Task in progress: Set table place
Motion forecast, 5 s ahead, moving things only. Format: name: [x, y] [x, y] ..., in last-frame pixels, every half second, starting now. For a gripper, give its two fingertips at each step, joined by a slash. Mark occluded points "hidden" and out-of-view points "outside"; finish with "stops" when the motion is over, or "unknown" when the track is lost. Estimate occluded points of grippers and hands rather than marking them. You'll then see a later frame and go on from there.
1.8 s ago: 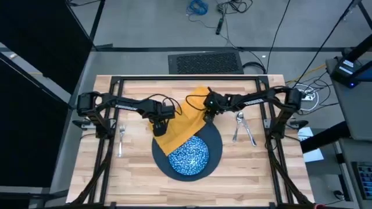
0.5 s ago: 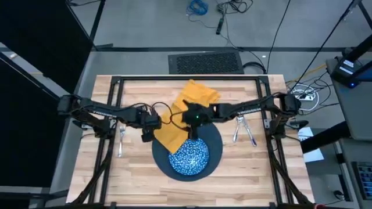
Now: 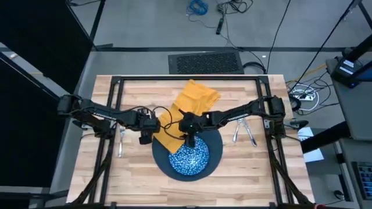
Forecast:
yellow cloth napkin: [185, 116] [185, 116] [185, 116] [186, 116] [187, 116] [187, 116] [187, 116] [187, 116] [188, 113] [188, 108] [182, 114]
left gripper: [158, 134]/[156, 128] [158, 135]/[157, 128] [158, 136]/[157, 129] [159, 135]/[158, 132] [164, 131]/[164, 129] [163, 131]/[163, 129] [163, 131]/[163, 129] [163, 131]/[163, 129] [166, 128]/[166, 127] [164, 114]/[164, 112] [158, 104]/[157, 102]
right gripper: [181, 138]/[182, 131] [180, 138]/[181, 132] [179, 141]/[180, 134] [178, 142]/[180, 135] [178, 147]/[179, 140] [178, 149]/[179, 143] [178, 149]/[178, 146] [179, 147]/[179, 145] [180, 140]/[180, 138] [183, 117]/[183, 116] [184, 105]/[184, 104]

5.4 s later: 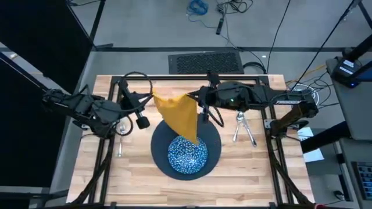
yellow cloth napkin: [180, 114] [191, 109] [186, 109] [177, 112] [178, 111] [182, 109] [183, 110] [183, 114] stops
left gripper: [153, 95]/[153, 93] [169, 85]/[169, 84] [158, 89]/[157, 87] [150, 90]/[149, 89] [155, 91]/[155, 90] [164, 91]/[163, 89] [164, 92]/[164, 91] [166, 100]/[165, 98] [166, 103]/[166, 101] stops
right gripper: [187, 95]/[187, 93] [194, 83]/[194, 81] [188, 89]/[188, 87] [186, 93]/[186, 91] [190, 89]/[191, 88] [194, 86]/[195, 84] [196, 88]/[197, 86] [198, 99]/[198, 98] [196, 102]/[197, 101] [194, 106]/[195, 104] [194, 106]/[195, 104]

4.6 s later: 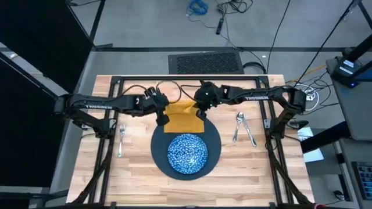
left gripper: [167, 106]/[167, 105] [168, 105]/[167, 102] [169, 104]/[167, 100] [168, 112]/[166, 106] [169, 118]/[166, 113] [168, 119]/[166, 115] [168, 119]/[167, 116] [169, 119]/[167, 117] [170, 110]/[169, 108] [171, 105]/[170, 103] [171, 105]/[169, 103]
right gripper: [194, 106]/[195, 105] [194, 107]/[195, 104] [195, 107]/[196, 104] [197, 113]/[199, 108] [200, 119]/[201, 113] stops

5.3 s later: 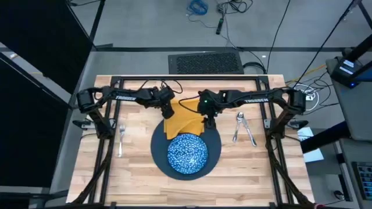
left gripper: [171, 106]/[168, 102] [172, 106]/[169, 102] [172, 106]/[170, 102] [172, 104]/[170, 102] [171, 100]/[169, 96] [167, 96]/[165, 92] stops
right gripper: [202, 117]/[203, 116] [202, 117]/[203, 116] [202, 117]/[203, 116] [202, 118]/[203, 115] [202, 118]/[203, 112] [200, 107]/[201, 101] [195, 101]/[196, 95] [193, 97]/[192, 90] [197, 99]/[195, 93] stops

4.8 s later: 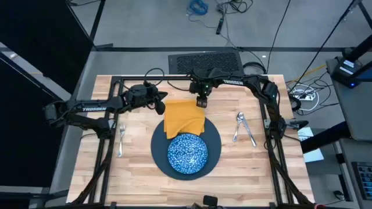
left gripper: [168, 94]/[167, 92] [168, 94]/[167, 92] [168, 94]/[167, 92] [168, 94]/[167, 92] [168, 95]/[167, 93] [170, 101]/[168, 98] [171, 104]/[168, 100] [171, 106]/[167, 101] stops

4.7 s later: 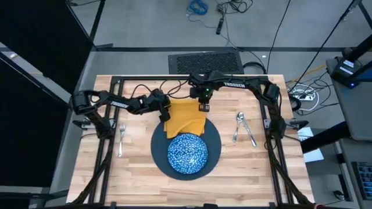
yellow cloth napkin: [185, 117] [184, 117] [184, 113] [184, 106] [184, 102] [184, 101] [184, 99] [184, 98] [188, 117] [189, 108] [193, 102]
left gripper: [170, 106]/[168, 103] [170, 105]/[168, 103] [169, 100]/[168, 98] [167, 92]/[166, 90] [164, 92]/[164, 90] [164, 91]/[163, 89] [168, 91]/[168, 89] [173, 91]/[172, 89] [176, 106]/[175, 104] [173, 103]/[173, 102] [173, 100]/[173, 99]
right gripper: [200, 102]/[199, 100] [200, 102]/[198, 100] [200, 98]/[199, 96] [201, 89]/[201, 88] [202, 87]/[202, 85] [201, 85]/[200, 84] [199, 88]/[198, 86] [197, 90]/[197, 88] [199, 105]/[199, 103] [202, 98]/[202, 96] [205, 90]/[205, 88]

